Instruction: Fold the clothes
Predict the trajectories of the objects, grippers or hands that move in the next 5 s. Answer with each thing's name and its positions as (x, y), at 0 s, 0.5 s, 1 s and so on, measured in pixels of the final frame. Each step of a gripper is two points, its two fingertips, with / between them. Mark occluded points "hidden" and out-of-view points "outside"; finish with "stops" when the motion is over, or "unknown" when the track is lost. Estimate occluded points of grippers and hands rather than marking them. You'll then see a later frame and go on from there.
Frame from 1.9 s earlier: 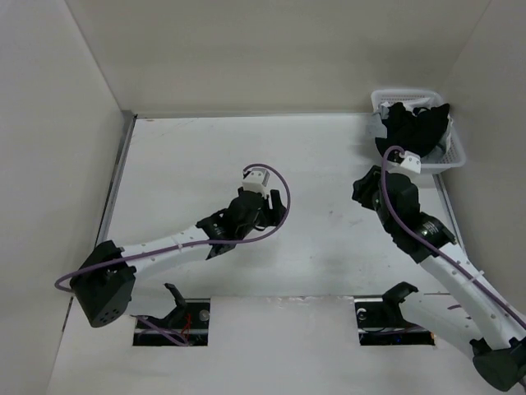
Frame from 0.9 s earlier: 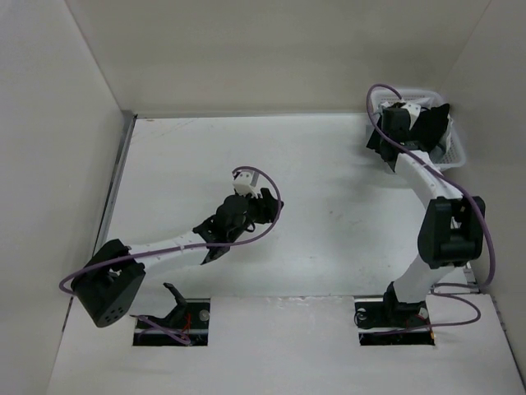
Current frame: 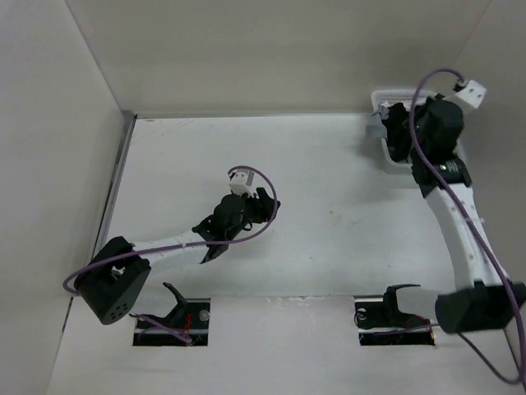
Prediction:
black tank top: (408, 130) (360, 153) (284, 209) (260, 160) (268, 209) (271, 227) (271, 227) (271, 226) (273, 209) (275, 196) (271, 212)
robot's left gripper: (265, 200)/(279, 201) (239, 182)/(252, 179) (207, 188)/(218, 181) (197, 186)/(206, 179) (193, 197)/(202, 189) (211, 215)/(220, 212) (214, 215)/(224, 210) (229, 205)/(232, 204) (229, 190)/(231, 189) (209, 177)/(211, 176) (209, 189)/(211, 187)
robot's right gripper: (419, 108)/(419, 108) (408, 55)/(408, 55) (272, 134)/(272, 134) (266, 112)/(266, 112) (333, 216)/(333, 216) (314, 219)/(317, 220) (293, 245)/(297, 245) (307, 243)/(320, 244) (321, 206)/(321, 206) (320, 192)/(320, 192) (320, 197)/(320, 197)

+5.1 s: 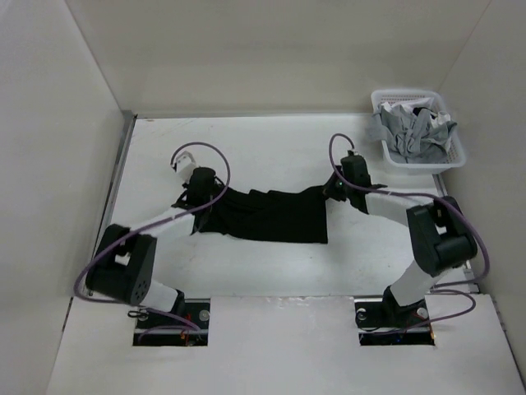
black tank top: (270, 216) (271, 192) (274, 190) stops
robot's left gripper: (213, 181)/(215, 180) (218, 161)/(220, 159) (224, 157)/(236, 150) (213, 182)/(216, 179) (213, 181)/(217, 178) (214, 181)/(217, 177) (215, 178)/(216, 177) (214, 169)/(215, 168) (211, 188)/(212, 187) (216, 193)/(217, 192) (216, 193)/(217, 191)
robot's right gripper: (321, 189)/(321, 189) (322, 168)/(322, 168) (329, 169)/(334, 173) (325, 174)/(325, 174) (307, 188)/(307, 188) (306, 189)/(306, 189) (304, 186)/(308, 187) (319, 191)/(326, 193) (328, 220)/(335, 222) (326, 220)/(330, 222) (327, 219)/(327, 219)

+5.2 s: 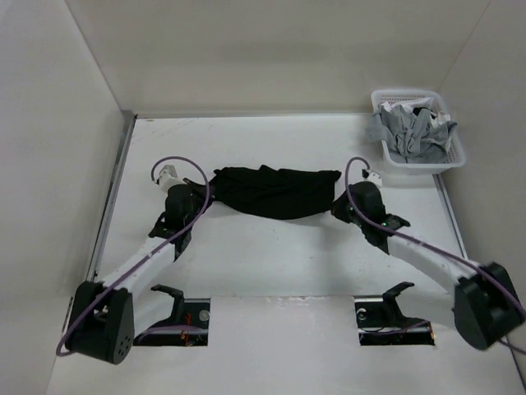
black tank top: (277, 191) (288, 155) (267, 187) (267, 135) (262, 116) (256, 181) (255, 204) (257, 189) (257, 182) stops
robot's left gripper: (212, 187)/(213, 186) (136, 109)/(136, 108) (140, 77)/(141, 75) (167, 66)/(168, 64) (146, 71)/(148, 70) (168, 198)/(169, 197) (180, 201)/(181, 200) (186, 130)/(188, 127) (189, 185)/(194, 179) (190, 212)/(195, 205) (190, 213)/(194, 207)
robot's right gripper: (329, 205)/(329, 205) (450, 112)/(450, 112) (389, 62)/(389, 62) (344, 28)/(344, 28) (372, 58)/(372, 58) (323, 231)/(323, 231) (321, 232)/(321, 232) (326, 136)/(326, 136) (317, 170)/(317, 170) (315, 205)/(315, 205) (314, 209)/(319, 210)

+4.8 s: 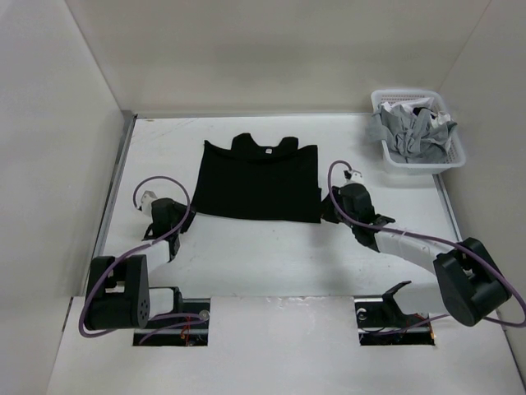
black tank top: (257, 182) (257, 182) (257, 182) (256, 185) (256, 195) (260, 211) (262, 193) (263, 203) (265, 207) (265, 207) (270, 207)
robot's left gripper: (190, 213)/(194, 207) (190, 211)/(192, 208) (191, 209)/(192, 207) (189, 204)/(190, 202) (157, 159)/(158, 158) (178, 161)/(179, 159) (194, 152)/(195, 150) (191, 190)/(192, 188) (189, 221)/(192, 216) (195, 213)/(198, 208) (216, 206)/(220, 202)
robot's right gripper: (315, 207)/(316, 207) (315, 213)/(322, 215) (315, 219)/(320, 222) (319, 217)/(319, 217) (349, 176)/(349, 176) (344, 163)/(344, 163) (330, 149)/(330, 149) (335, 190)/(335, 190) (334, 220)/(340, 224) (322, 208)/(324, 210) (341, 194)/(341, 194)

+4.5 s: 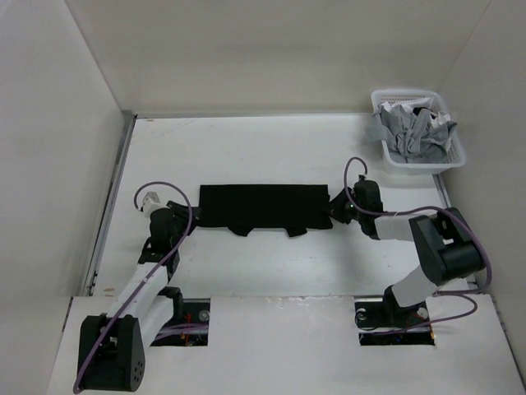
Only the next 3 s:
black tank top: (265, 207) (270, 207) (275, 207) (277, 207) stops
robot's left gripper: (195, 212)/(198, 208) (218, 206)/(222, 202) (216, 198)/(219, 195) (203, 196)/(206, 192) (245, 209)/(248, 206) (250, 211)/(253, 209) (233, 202)/(236, 201)
robot's right gripper: (321, 208)/(322, 209) (342, 190)/(342, 190) (280, 181)/(280, 181) (237, 207)/(244, 206) (272, 213)/(272, 213) (286, 236)/(286, 236) (289, 208)/(289, 208)

